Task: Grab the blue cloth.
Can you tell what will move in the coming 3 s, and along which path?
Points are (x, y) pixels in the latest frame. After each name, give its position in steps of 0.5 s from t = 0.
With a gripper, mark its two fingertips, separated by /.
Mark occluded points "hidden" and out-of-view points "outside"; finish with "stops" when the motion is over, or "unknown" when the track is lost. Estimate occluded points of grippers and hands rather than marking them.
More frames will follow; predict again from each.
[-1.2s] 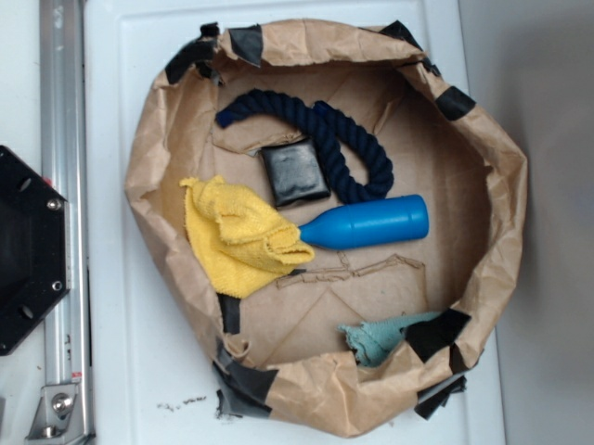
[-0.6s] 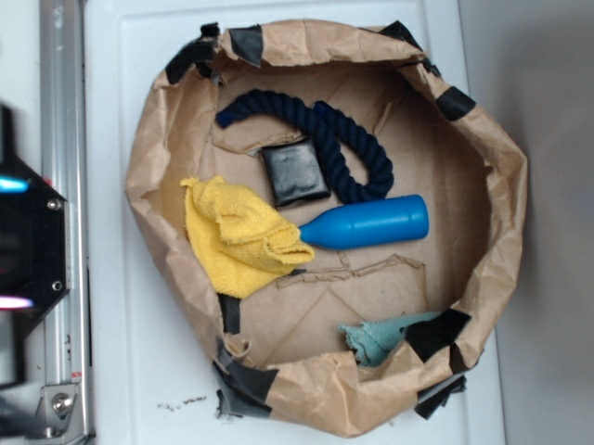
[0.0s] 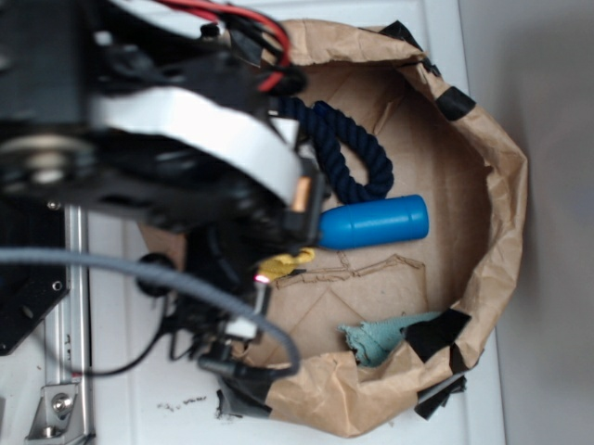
black robot gripper: (285, 139)/(247, 317) (349, 167)/(314, 286) (367, 203)/(318, 317) (385, 239)/(322, 348) (406, 284)/(345, 361) (405, 318)/(371, 350) (394, 329)/(376, 345)

